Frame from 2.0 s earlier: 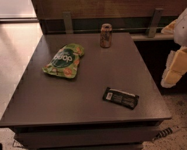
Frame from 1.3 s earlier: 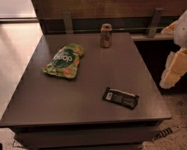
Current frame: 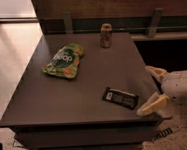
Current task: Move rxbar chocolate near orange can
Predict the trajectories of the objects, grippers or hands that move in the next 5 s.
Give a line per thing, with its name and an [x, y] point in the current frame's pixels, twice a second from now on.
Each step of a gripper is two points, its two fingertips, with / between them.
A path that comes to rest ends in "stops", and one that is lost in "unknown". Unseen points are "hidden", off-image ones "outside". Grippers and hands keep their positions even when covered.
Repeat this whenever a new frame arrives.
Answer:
robot gripper: [146, 68]/[139, 112] [144, 68]/[136, 112] [140, 72]/[131, 115] [136, 76]/[126, 117] [132, 79]/[121, 119] [129, 81]/[118, 120] [127, 82]/[118, 120] [127, 82]/[119, 122] [128, 81]/[119, 122] [129, 80]/[118, 120] [131, 79]/[118, 118]

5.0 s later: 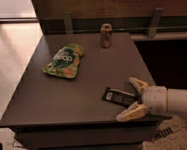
black chocolate RXBAR: [121, 98] [121, 98] [120, 98] [120, 97] [120, 95] [120, 95] [120, 95] [127, 73] [134, 50] [130, 40] [124, 34]
robot gripper: [131, 79]/[118, 118] [130, 80]/[117, 117] [126, 83]/[115, 111] [122, 86]/[114, 105] [119, 88]/[115, 100] [119, 88]/[114, 100] [119, 88]/[114, 100] [127, 67]/[122, 76] [135, 45]/[130, 53] [131, 36]/[127, 42] [127, 31]/[121, 36]

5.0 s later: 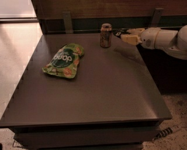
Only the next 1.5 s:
black chocolate RXBAR: [124, 34] [121, 38] [118, 41] [117, 42]
robot gripper: [127, 31]/[121, 36] [124, 34]/[118, 40] [122, 38]/[116, 43] [121, 38]/[115, 43]

